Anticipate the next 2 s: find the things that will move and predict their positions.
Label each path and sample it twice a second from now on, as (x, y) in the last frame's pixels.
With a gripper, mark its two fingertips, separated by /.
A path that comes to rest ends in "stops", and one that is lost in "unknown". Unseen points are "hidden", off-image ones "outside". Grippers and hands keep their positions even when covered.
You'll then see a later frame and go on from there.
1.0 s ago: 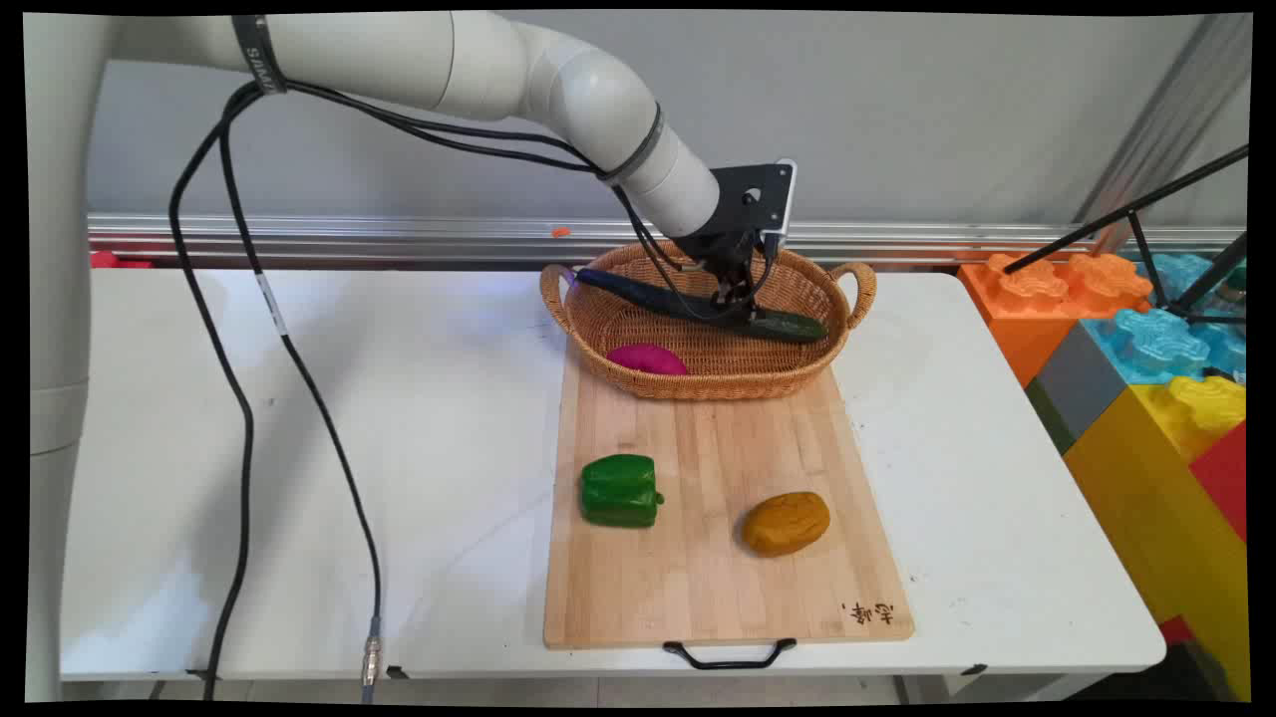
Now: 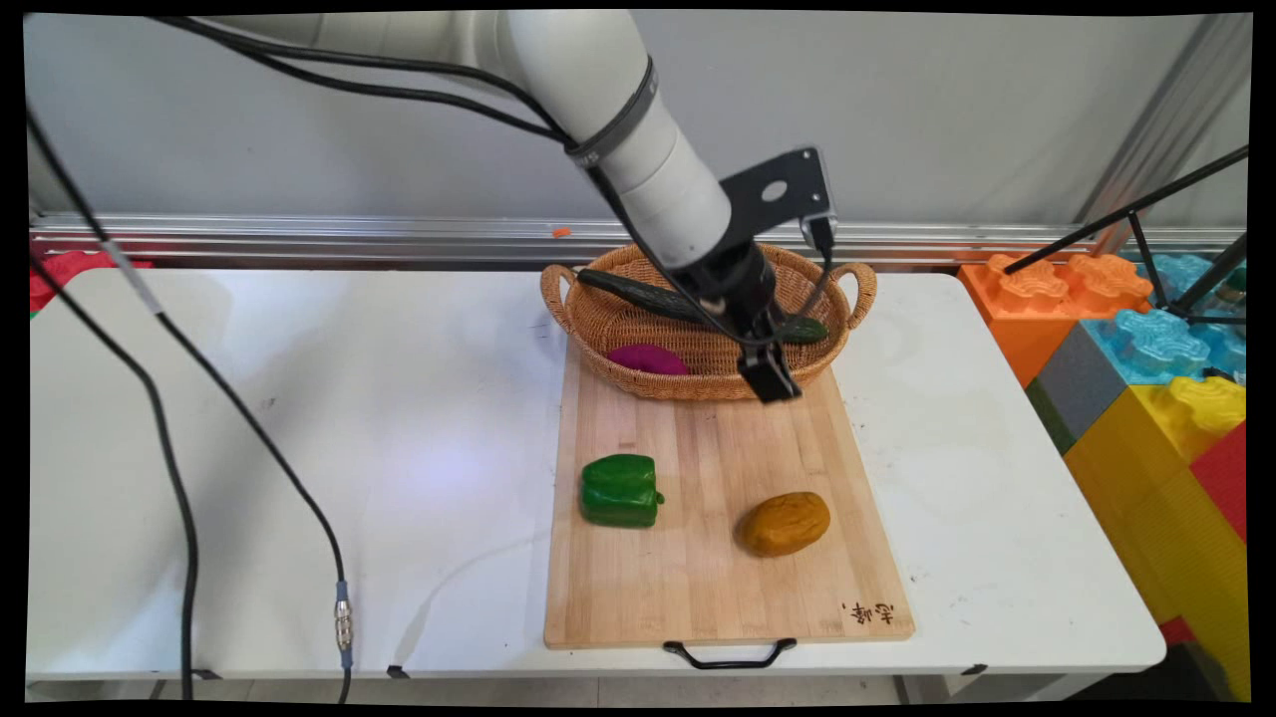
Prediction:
yellow-brown potato: (786, 524) (786, 524) (786, 524) (792, 527) (807, 486)
robot gripper: (780, 400)/(758, 358) (799, 498)/(770, 451) (815, 552)/(780, 502) (812, 557)/(785, 513) (827, 514)/(800, 472)

